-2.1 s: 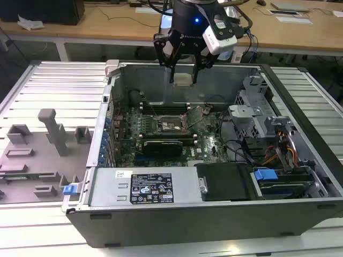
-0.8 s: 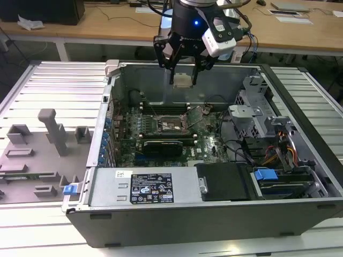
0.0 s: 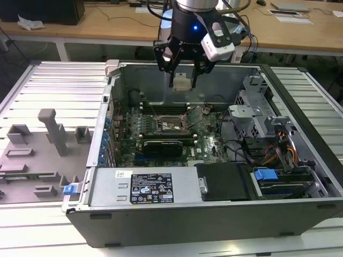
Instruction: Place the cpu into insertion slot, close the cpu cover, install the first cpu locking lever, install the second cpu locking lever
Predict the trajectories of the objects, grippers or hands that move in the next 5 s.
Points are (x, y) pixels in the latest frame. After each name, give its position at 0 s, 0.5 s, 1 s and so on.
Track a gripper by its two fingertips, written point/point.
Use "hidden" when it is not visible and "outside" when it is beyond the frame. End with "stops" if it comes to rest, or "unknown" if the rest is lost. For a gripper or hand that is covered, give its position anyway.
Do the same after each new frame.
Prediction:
silver square CPU: (182, 85) (182, 86) (182, 88) (182, 90) (182, 91) (182, 92) (181, 94) (181, 96) (181, 97) (181, 100) (180, 102)
gripper: (191, 87)/(172, 86) (191, 88)/(172, 87) (190, 90)/(172, 89) (190, 92)/(172, 91) (190, 93)/(172, 92) (190, 94)/(172, 94) (190, 96)/(172, 95) (190, 98)/(172, 97) (190, 99)/(171, 99) (189, 103)/(171, 102) (189, 105)/(171, 104)

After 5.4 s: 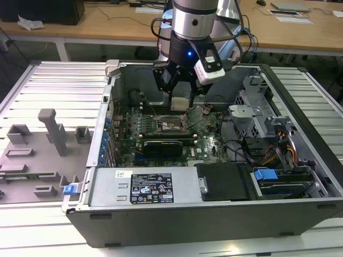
silver square CPU: (180, 104) (180, 106) (180, 107) (179, 108) (179, 109) (179, 110) (178, 112) (178, 113) (178, 115) stops
gripper: (189, 106)/(171, 105) (189, 108)/(171, 105) (189, 111)/(172, 106) (188, 112)/(172, 106) (188, 114)/(173, 107) (187, 116)/(173, 108) (187, 118)/(174, 109) (186, 119)/(175, 110) (185, 121)/(176, 111) (184, 123)/(177, 111) (183, 124)/(178, 113)

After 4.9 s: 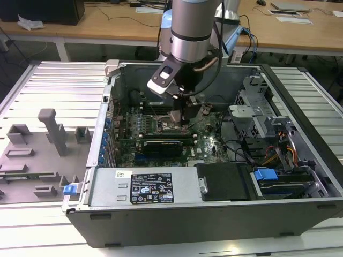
gripper: (183, 124)/(178, 112) (183, 125)/(178, 113) (182, 126)/(180, 114) (181, 128)/(180, 116) (180, 128)/(179, 117) (179, 127)/(178, 116) (179, 127)/(177, 116) (177, 127)/(175, 116) (176, 127)/(174, 116) stops

